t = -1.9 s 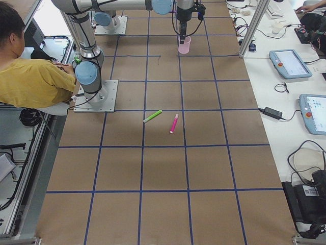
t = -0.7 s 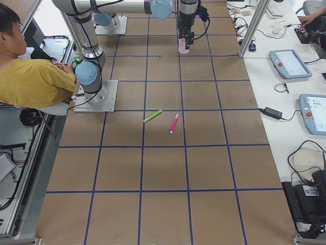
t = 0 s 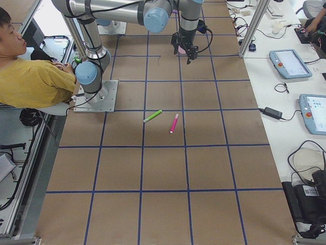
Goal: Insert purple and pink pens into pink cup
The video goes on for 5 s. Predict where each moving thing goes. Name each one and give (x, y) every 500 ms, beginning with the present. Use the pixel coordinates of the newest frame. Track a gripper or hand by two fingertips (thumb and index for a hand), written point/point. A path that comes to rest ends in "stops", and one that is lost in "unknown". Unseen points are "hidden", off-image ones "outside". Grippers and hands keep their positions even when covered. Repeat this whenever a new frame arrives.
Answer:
pink pen: (174, 124) (174, 124) (174, 124) (174, 124) (174, 124) (174, 124) (174, 124) (175, 122) (178, 107) (181, 93) (183, 78)
left gripper: (188, 64)/(175, 54) (189, 88)/(174, 80) (189, 106)/(172, 100) (186, 113)/(170, 109) (183, 120)/(168, 118) (181, 123)/(169, 122) (179, 123)/(170, 122) (178, 121)/(172, 121) (181, 107)/(175, 107) (183, 93)/(178, 92) (185, 77)/(181, 77)
human hand on the right: (307, 30)/(305, 32) (305, 26)/(302, 29) (303, 24)/(301, 27) (303, 26)/(301, 29) stops

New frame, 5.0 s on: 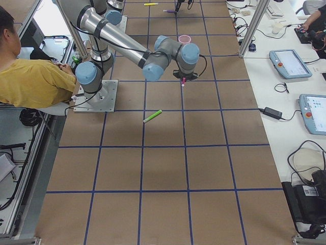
pink pen: (183, 80) (184, 54) (184, 37) (184, 39) (184, 40) (184, 42) (184, 44) stops
left gripper: (185, 80)/(181, 80) (186, 53)/(182, 53) (186, 36)/(182, 36) (186, 36)/(182, 36) (186, 36)/(182, 36) (190, 35)/(183, 35) (195, 33)/(183, 34) (197, 32)/(182, 32) (192, 32)/(179, 30) (188, 33)/(176, 27) (186, 33)/(176, 27)
right gripper: (176, 13)/(176, 11) outside outside outside outside outside outside outside outside (196, 14)/(196, 12) (195, 17)/(195, 15)

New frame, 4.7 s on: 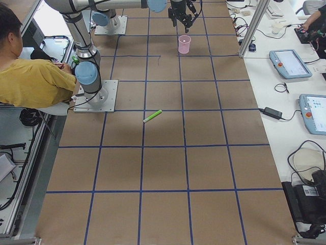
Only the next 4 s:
purple pen: hidden hidden hidden (187, 31) (187, 33) (186, 36) (186, 40) stops
left gripper: (187, 33)/(175, 26) (185, 33)/(176, 27) (183, 34)/(178, 28) (182, 34)/(179, 28) (181, 33)/(178, 28) (182, 33)/(179, 27) (183, 32)/(180, 27) (181, 34)/(180, 28) (179, 37)/(179, 32)
right gripper: (196, 14)/(196, 12) (194, 19)/(195, 16) (193, 23)/(194, 20) (192, 26)/(192, 24) (191, 27)/(192, 24) (191, 20)/(192, 17) (191, 13)/(191, 10) (191, 9)/(191, 6) outside

